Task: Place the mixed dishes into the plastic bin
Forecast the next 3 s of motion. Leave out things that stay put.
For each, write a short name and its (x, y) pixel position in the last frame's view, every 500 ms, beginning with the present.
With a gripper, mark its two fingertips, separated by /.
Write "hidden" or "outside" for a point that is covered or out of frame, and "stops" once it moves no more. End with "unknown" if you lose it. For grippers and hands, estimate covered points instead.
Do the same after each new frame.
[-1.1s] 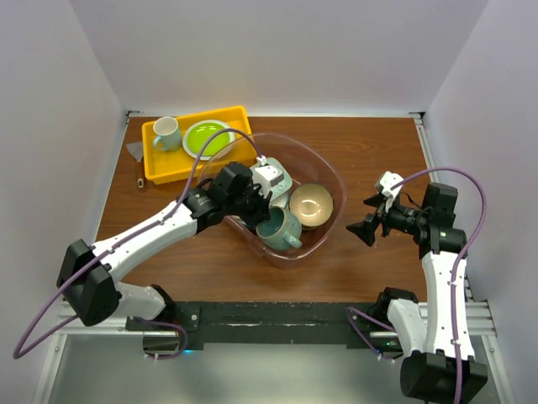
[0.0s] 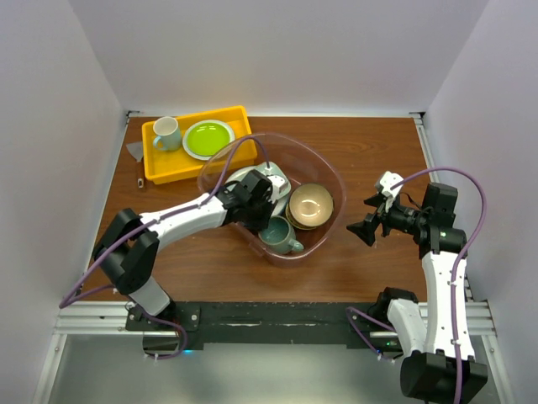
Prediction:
robot's left gripper: (263, 223)/(266, 225) (262, 212)/(274, 219) (243, 183)/(268, 198) (194, 175)/(225, 186) (172, 186)/(205, 192) stops
robot's right gripper: (347, 226)/(364, 202) (348, 225)/(365, 201) (349, 224)/(366, 200) (362, 204)/(388, 186) (378, 167)/(411, 156) (390, 156)/(425, 152) (394, 155)/(430, 155)

